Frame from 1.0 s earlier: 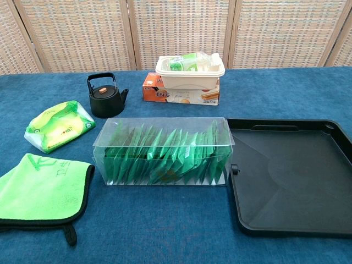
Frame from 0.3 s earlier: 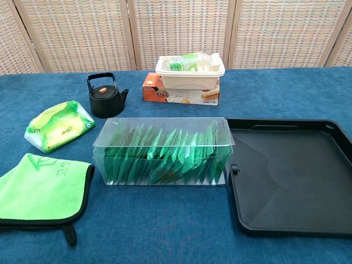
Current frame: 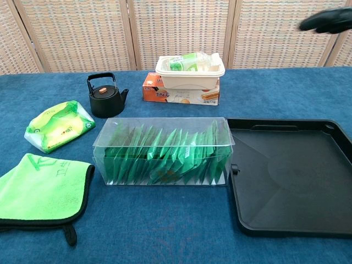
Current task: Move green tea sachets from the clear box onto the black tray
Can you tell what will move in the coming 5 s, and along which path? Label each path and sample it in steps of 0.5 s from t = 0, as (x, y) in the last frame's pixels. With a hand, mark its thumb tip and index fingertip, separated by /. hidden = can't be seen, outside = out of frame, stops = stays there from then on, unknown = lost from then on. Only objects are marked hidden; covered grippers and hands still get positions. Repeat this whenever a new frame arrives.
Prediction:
clear plastic box with hinged lid: (164, 151) (164, 151) (164, 151) (164, 151) (164, 151) (162, 148) (161, 135) stops
five-fingered robot hand: (351, 102)/(299, 28) (250, 130)/(194, 59) (206, 151)/(155, 95) (183, 150)/(140, 96) (177, 156)/(137, 104) (171, 141)/(141, 106) (189, 92)/(166, 61) (221, 78)/(198, 44) (209, 103)/(176, 70) (205, 132)/(166, 103) (207, 144)/(169, 117)

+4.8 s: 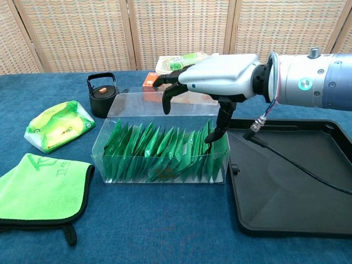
green tea sachet: (203, 151) (206, 151) (206, 151) (206, 151) (204, 151) (206, 152) (200, 152) (202, 137) (221, 96) (277, 82) (317, 122)
green tea sachet: (199, 153) (201, 153) (201, 153) (201, 153) (199, 153) (201, 154) (192, 153) (194, 144) (209, 108) (263, 95) (306, 132)
green tea sachet: (194, 154) (196, 154) (196, 154) (197, 154) (195, 154) (196, 154) (186, 153) (188, 146) (201, 110) (253, 97) (297, 132)
five-fingered robot hand: (206, 141)/(167, 113) (209, 146)/(171, 121) (212, 149)/(174, 125) (214, 149)/(176, 128) (210, 142)/(178, 126) (214, 146)/(188, 135) (201, 138)/(196, 137) (203, 126)/(198, 124) (222, 85)/(216, 80) (279, 70)/(273, 65) (329, 103)/(308, 91)

